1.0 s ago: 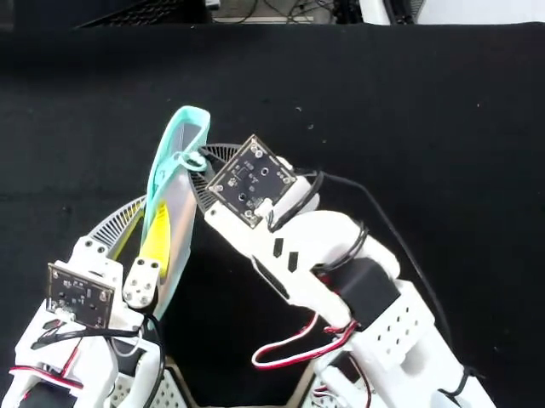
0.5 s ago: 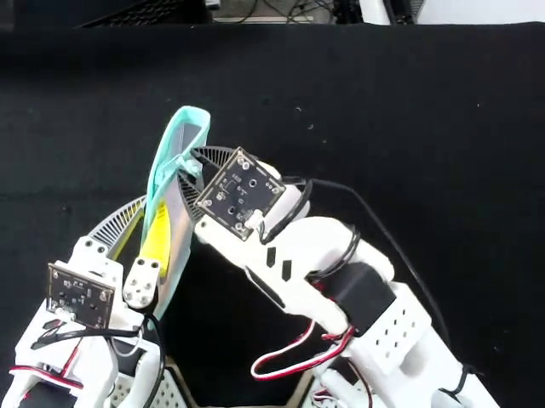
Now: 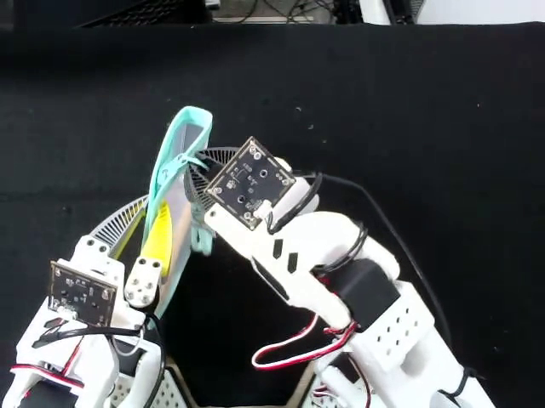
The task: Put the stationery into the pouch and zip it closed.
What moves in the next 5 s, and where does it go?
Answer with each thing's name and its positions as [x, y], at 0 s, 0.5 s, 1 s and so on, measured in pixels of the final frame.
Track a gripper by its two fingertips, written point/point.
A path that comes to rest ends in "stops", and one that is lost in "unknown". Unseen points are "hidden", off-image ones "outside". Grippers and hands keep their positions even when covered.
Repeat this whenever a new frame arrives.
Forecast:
translucent pouch with mint trim: [174, 212] [174, 212] [175, 210] [175, 209] [176, 207] [181, 201] [181, 201] [181, 201] [179, 202] [176, 204] [114, 182]
left gripper: [152, 194]/[164, 200] [152, 194]/[164, 200] [152, 193]/[165, 199] [153, 192]/[166, 198] [154, 191]/[167, 197] [158, 190]/[169, 196] [158, 189]/[169, 195] [158, 189]/[169, 195] [153, 189]/[165, 195] [148, 189]/[161, 195] [91, 164]/[106, 167]
right gripper: [188, 161]/[197, 152] [189, 152]/[197, 140] [196, 134]/[204, 123] [204, 116]/[210, 106] [211, 98]/[217, 89] [227, 82]/[232, 77] [225, 79]/[230, 74] [227, 80]/[232, 75] [250, 115]/[262, 104] [273, 151]/[292, 134] [327, 178]/[338, 172]

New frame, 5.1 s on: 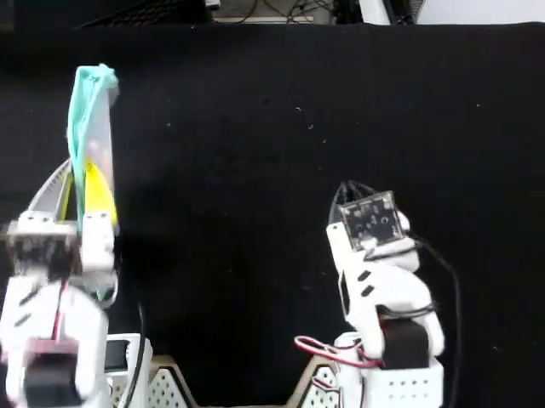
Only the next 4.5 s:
translucent pouch with mint trim: [94, 174] [162, 161] [194, 212] [214, 216] [231, 262] stops
left gripper: [72, 156]/[88, 158] [175, 105]/[188, 110] [258, 177]/[271, 185] [217, 146]/[268, 154] [165, 148]/[198, 150] [102, 229]/[114, 229] [113, 254]/[124, 256] [124, 258]/[135, 261] [97, 261]/[109, 259] [95, 260]/[107, 258]
right gripper: [342, 182]/[349, 180] [336, 211]/[342, 209] [348, 216]/[355, 214] [348, 216]/[355, 214] [348, 216]/[355, 214] [325, 228]/[332, 225] [324, 265]/[331, 263] stops

